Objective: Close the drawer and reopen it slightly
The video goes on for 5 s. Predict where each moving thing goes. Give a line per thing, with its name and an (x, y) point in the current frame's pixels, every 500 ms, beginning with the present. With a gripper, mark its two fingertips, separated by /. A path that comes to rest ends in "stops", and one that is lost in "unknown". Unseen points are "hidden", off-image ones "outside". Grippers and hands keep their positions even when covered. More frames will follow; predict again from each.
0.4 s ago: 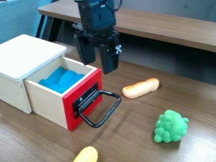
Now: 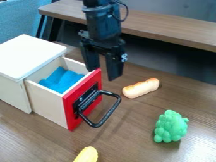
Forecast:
wooden drawer with red front: (64, 91) (64, 91) (64, 91) (64, 91) (64, 91) (58, 88) (52, 86) (46, 83) (39, 80) (32, 77) (31, 76)
black robot gripper: (93, 69)/(114, 79) (97, 84)/(119, 95) (101, 98)/(124, 111) (100, 110)/(122, 122) (94, 119)/(116, 131) (84, 116)/(107, 127) (74, 112)/(97, 123) (65, 108)/(88, 118) (56, 102)/(79, 111) (38, 100)/(62, 109) (35, 100)/(58, 110)

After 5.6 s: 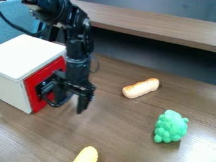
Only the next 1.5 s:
wooden drawer with red front: (32, 76) (40, 79) stops
black robot gripper: (59, 103)/(80, 113) (99, 88)/(120, 98) (114, 79)/(137, 89) (119, 70)/(142, 80)

